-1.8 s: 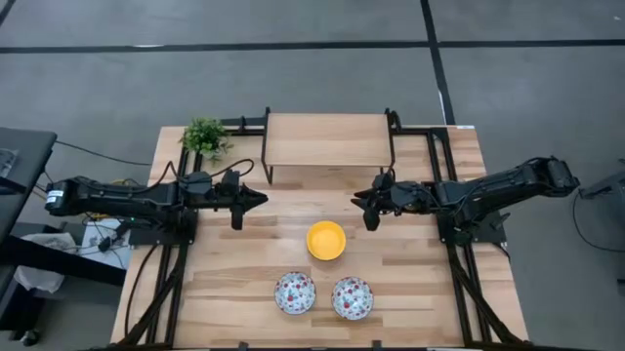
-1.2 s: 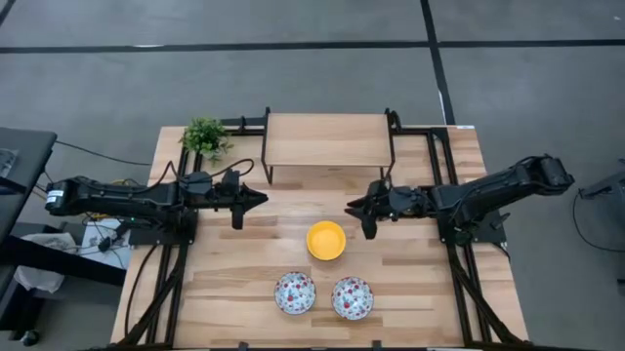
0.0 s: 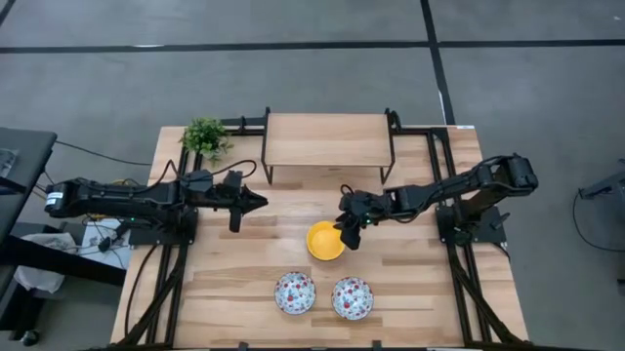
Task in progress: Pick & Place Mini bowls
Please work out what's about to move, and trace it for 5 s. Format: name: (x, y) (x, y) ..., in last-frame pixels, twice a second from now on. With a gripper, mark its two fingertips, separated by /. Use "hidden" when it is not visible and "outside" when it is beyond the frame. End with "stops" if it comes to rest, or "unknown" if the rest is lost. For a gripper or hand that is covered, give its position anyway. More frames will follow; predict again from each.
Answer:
yellow bowl: (326, 241) (326, 241) (326, 241) (326, 240) (326, 240) (328, 243) (329, 245) (329, 246) (326, 237) (323, 226) (317, 207)
robot's right gripper: (334, 227)/(336, 222) (335, 229)/(337, 223) (337, 228)/(338, 223) (337, 230)/(339, 225) (336, 232)/(337, 227) (335, 232)/(337, 227) (336, 230)/(336, 229) (336, 230)/(336, 230) (334, 223)/(334, 223) (329, 208)/(329, 208) (323, 189)/(323, 189)

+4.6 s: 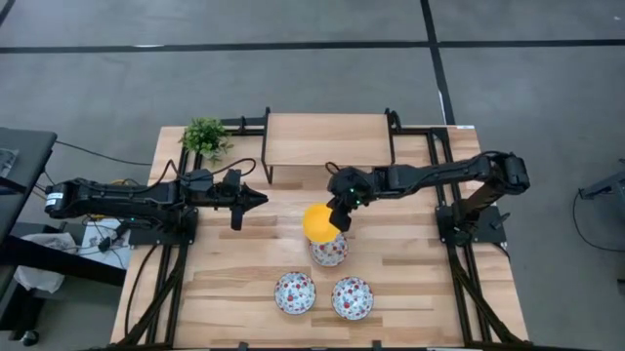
yellow bowl: (322, 223) (316, 203) (311, 180) (313, 163) (322, 167) (333, 181) (342, 194) (327, 178) stops
robot's left gripper: (269, 199)/(269, 200) (269, 199)/(269, 200) (269, 198)/(269, 200) (270, 192)/(270, 194) (270, 170)/(271, 173) (281, 144)/(283, 152) (297, 153)/(296, 159) (300, 160)/(300, 166) (309, 162)/(310, 164) (312, 166)/(314, 168) (310, 158)/(312, 162)
robot's right gripper: (327, 205)/(328, 205) (321, 185)/(321, 185) (318, 161)/(318, 161) (321, 136)/(321, 136) (331, 146)/(331, 146) (340, 165)/(340, 165) (348, 176)/(348, 176) (335, 162)/(335, 162) stops

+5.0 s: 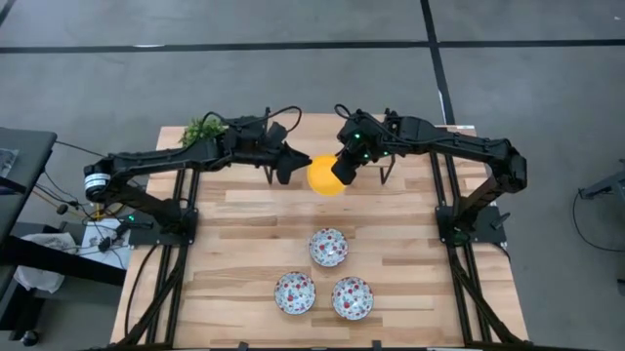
yellow bowl: (327, 175) (324, 174) (322, 173) (318, 174) (316, 176) (314, 177) (312, 175) (307, 162) (296, 139) (293, 128) (292, 129)
robot's left gripper: (310, 158)/(312, 162) (309, 159)/(313, 165) (307, 163)/(310, 169) (307, 162)/(309, 166) (307, 164)/(307, 164) (308, 164)/(308, 164) (307, 163)/(307, 163) (299, 146)/(299, 146) (280, 123)/(280, 123) (281, 117)/(281, 117) (280, 117)/(280, 117)
robot's right gripper: (339, 159)/(339, 159) (337, 159)/(337, 159) (332, 157)/(332, 157) (331, 159)/(331, 159) (330, 160)/(330, 160) (327, 161)/(329, 158) (333, 151)/(337, 146) (370, 128)/(374, 123) (373, 140)/(376, 135) (372, 142)/(376, 137) (372, 150)/(376, 144)

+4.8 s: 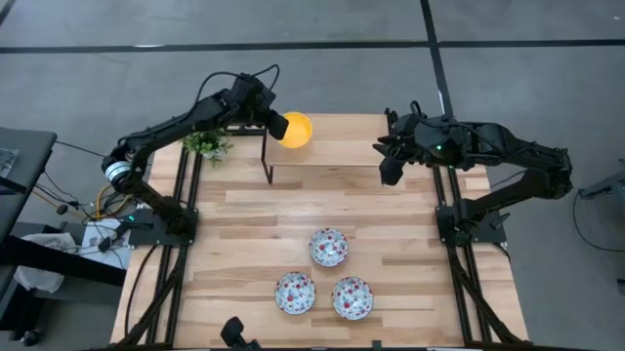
robot's left gripper: (282, 119)/(282, 119) (279, 117)/(280, 117) (279, 116)/(280, 117) (277, 115)/(279, 116) (277, 114)/(279, 116) (269, 110)/(271, 112) (260, 160)/(260, 163) (271, 182)/(271, 185) (272, 189)/(272, 192) stops
robot's right gripper: (373, 147)/(377, 142) (372, 150)/(376, 145) (372, 150)/(376, 145) (372, 151)/(376, 146) (373, 150)/(376, 145) (371, 152)/(375, 146) (353, 169)/(356, 164) (343, 184)/(346, 179) (328, 213)/(331, 208) (332, 227)/(334, 222) (336, 234)/(337, 230)

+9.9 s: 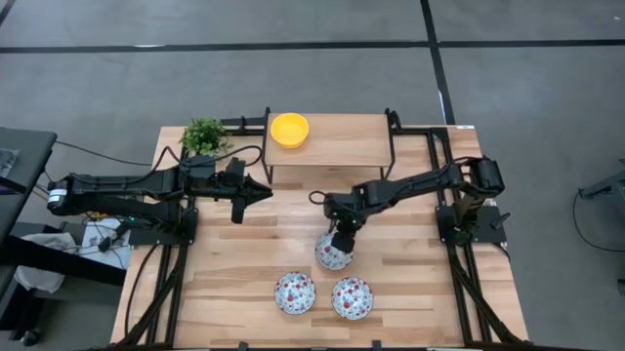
floral patterned bowl: (334, 251) (332, 238) (337, 240) stops
robot's right gripper: (341, 233)/(341, 233) (338, 222)/(338, 222) stops

